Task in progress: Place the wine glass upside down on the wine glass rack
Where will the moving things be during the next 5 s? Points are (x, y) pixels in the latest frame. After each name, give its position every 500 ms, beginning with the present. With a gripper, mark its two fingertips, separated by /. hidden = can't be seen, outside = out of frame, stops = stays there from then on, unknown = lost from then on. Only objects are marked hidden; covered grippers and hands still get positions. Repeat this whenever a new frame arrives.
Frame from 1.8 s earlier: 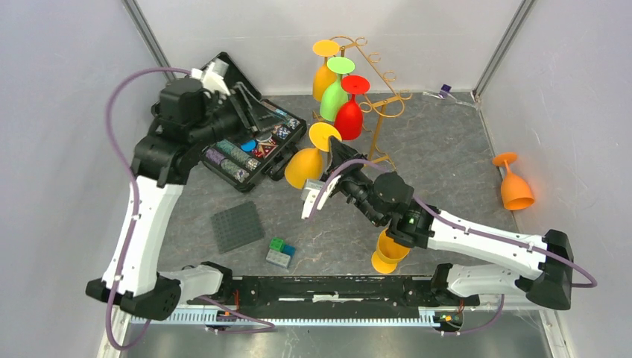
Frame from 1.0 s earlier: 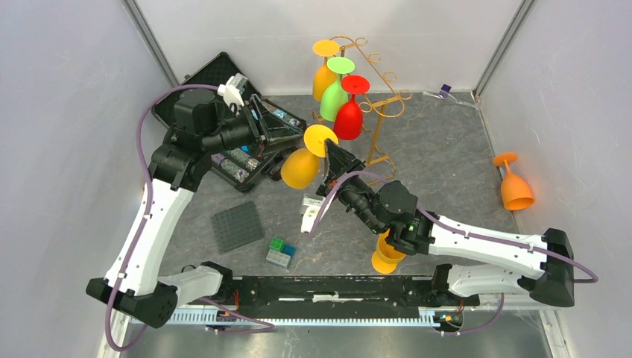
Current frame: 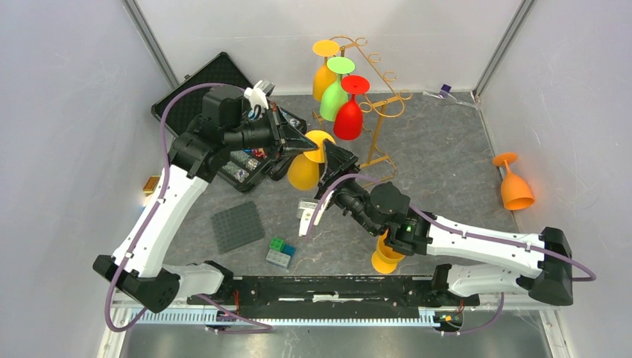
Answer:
yellow wine glass: (309, 163) (315, 150) (328, 134) (345, 130) (353, 124) (356, 125) (359, 128) stops
robot's left gripper: (317, 146)/(317, 146) (315, 141)/(315, 141) (332, 109)/(332, 109) (348, 113)/(348, 113) (358, 107)/(358, 107) (361, 107)/(361, 107) (363, 111)/(364, 109) (360, 118)/(367, 106) (348, 129)/(357, 120) (355, 170)/(368, 172) (396, 228)/(407, 243)
robot's right gripper: (317, 155)/(321, 141) (308, 147)/(321, 111) (332, 120)/(354, 90) (377, 83)/(403, 70) (379, 83)/(404, 73) (379, 86)/(403, 77) (378, 90)/(401, 81) (379, 90)/(403, 82) (380, 92)/(404, 85) (387, 95)/(415, 90) (424, 126)/(454, 130)

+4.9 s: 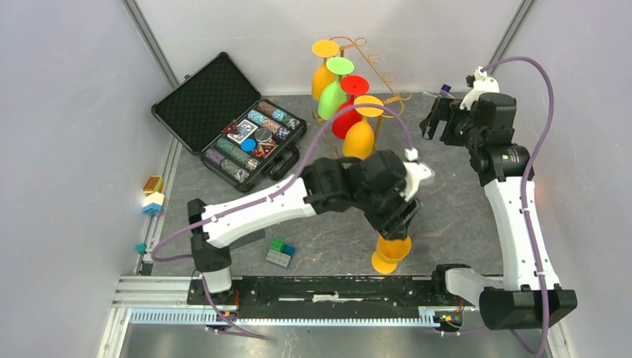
yellow wine glass: (391, 249) (390, 249) (390, 247) (383, 194) (349, 123) (328, 94) (340, 95) (347, 105) (333, 138) (309, 181) (320, 164)
robot's left gripper: (394, 223)/(405, 238) (397, 248)/(404, 265) (397, 258)/(397, 258) (388, 209)/(388, 209) (341, 115)/(341, 115) (321, 93)/(321, 93) (316, 94)/(324, 95) (301, 122)/(315, 118) (276, 120)/(288, 109) (295, 132)/(301, 121) (315, 149)/(320, 141)
robot's right gripper: (422, 123)/(453, 127) (433, 130)/(463, 136) (428, 128)/(458, 135) (427, 85)/(458, 89) (385, 68)/(413, 62) (364, 85)/(381, 76) (369, 81)/(369, 81) (420, 72)/(420, 72) (366, 107)/(366, 107) (324, 168)/(324, 168) (331, 154)/(331, 154)

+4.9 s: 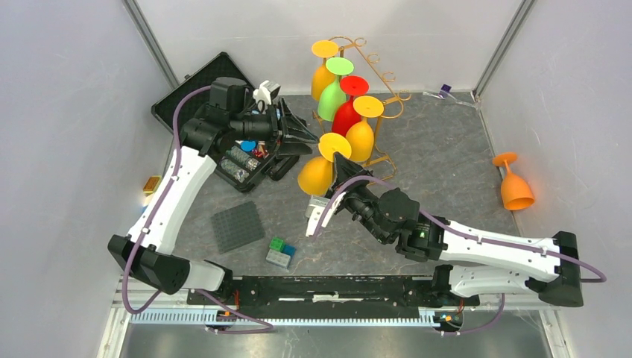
yellow wine glass: (321, 166) (313, 150) (297, 128) (293, 102) (297, 81) (307, 69) (363, 54) (395, 50) (381, 63) (375, 65) (374, 72)
robot's left gripper: (313, 151)/(319, 141) (327, 149)/(327, 149) (305, 127)/(305, 127) (291, 116)/(291, 116) (299, 110)/(299, 110) (293, 99)/(307, 121) (291, 107)/(307, 126) (292, 108)/(307, 126) (297, 110)/(312, 127) stops
robot's right gripper: (331, 154)/(331, 154) (326, 156)/(328, 151) (301, 154)/(316, 117) (316, 122)/(331, 84) (313, 113)/(313, 100) (324, 79)/(324, 79) (400, 24)/(400, 24) (401, 47)/(401, 47) (391, 53)/(391, 53) (384, 56)/(384, 56) (383, 56)/(384, 60)

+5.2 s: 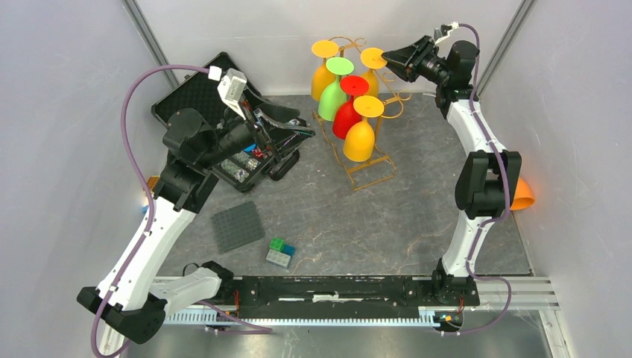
orange wine glass: (515, 185) (515, 185) hidden (515, 185) (515, 185) (515, 185) (515, 185) (515, 185) (514, 182) (501, 165) (484, 131)
robot's left gripper: (300, 112)/(314, 129) (301, 112)/(315, 129) (303, 117)/(317, 134) (309, 123)/(323, 137) (312, 127)/(325, 141) (313, 127)/(325, 141) (314, 128)/(327, 141) (318, 130)/(331, 141) stops
robot's right gripper: (383, 56)/(384, 62) (385, 57)/(394, 73) (422, 74)/(446, 84) (456, 146)/(485, 159) (475, 162)/(496, 177) (489, 159)/(507, 173) (495, 155)/(510, 167) (497, 155)/(507, 164) (503, 155)/(503, 155) (491, 151)/(491, 151) (475, 117)/(475, 117)

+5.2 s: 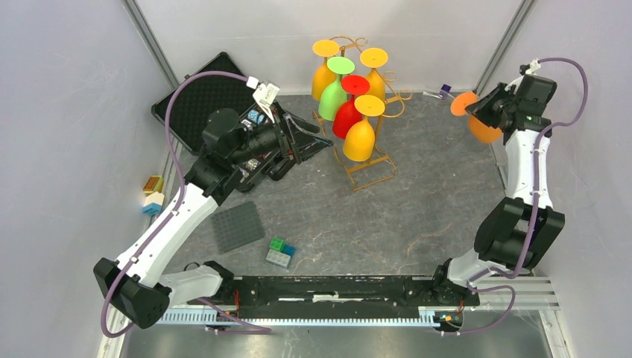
yellow wine glass: (374, 76) (374, 76) (374, 76) (372, 75) (368, 73) (366, 72) (364, 71) (362, 70) (362, 71) (363, 74) (365, 76)
orange wine glass: (478, 119) (447, 98) (413, 78) (401, 77) (394, 83) (390, 84) (386, 84) (382, 85) (381, 86) (381, 90) (384, 91)
robot's right gripper: (468, 108)/(468, 108) (451, 88)/(451, 88) (430, 65)/(430, 65) (411, 67)/(411, 67) (405, 73)/(405, 73) (399, 78)/(399, 78) (394, 75)/(394, 75) (392, 76)/(392, 76) (392, 77)/(392, 77) (392, 81)/(392, 81) (394, 83)/(394, 83)

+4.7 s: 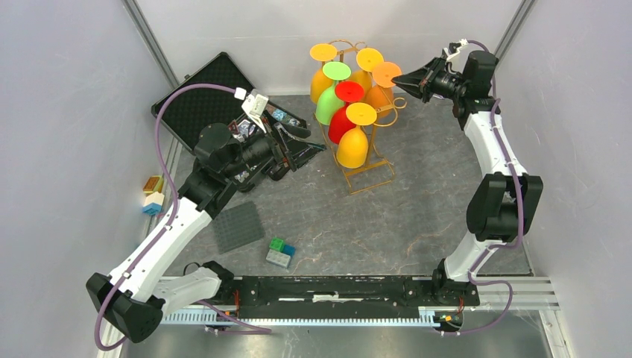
yellow wine glass: (363, 74) (366, 78) (364, 79) (368, 80) (372, 80) stops
orange wine glass: (381, 90) (387, 93) (385, 97) (385, 100) (386, 103) stops
robot's left gripper: (311, 132)/(325, 144) (311, 132)/(325, 144) (311, 132)/(325, 144) (312, 135)/(326, 146) (312, 135)/(326, 147) (312, 136)/(326, 148) (312, 136)/(326, 148) (312, 140)/(327, 151) (318, 145)/(334, 155) (324, 140)/(340, 149) (329, 137)/(345, 145)
robot's right gripper: (392, 82)/(392, 82) (397, 83)/(397, 83) (395, 86)/(395, 86) (390, 86)/(390, 86) (389, 91)/(390, 95) (392, 82)/(397, 98) (409, 76)/(418, 95) (431, 71)/(443, 89) (436, 93)/(443, 114) (446, 97)/(444, 117) (455, 91)/(450, 106)

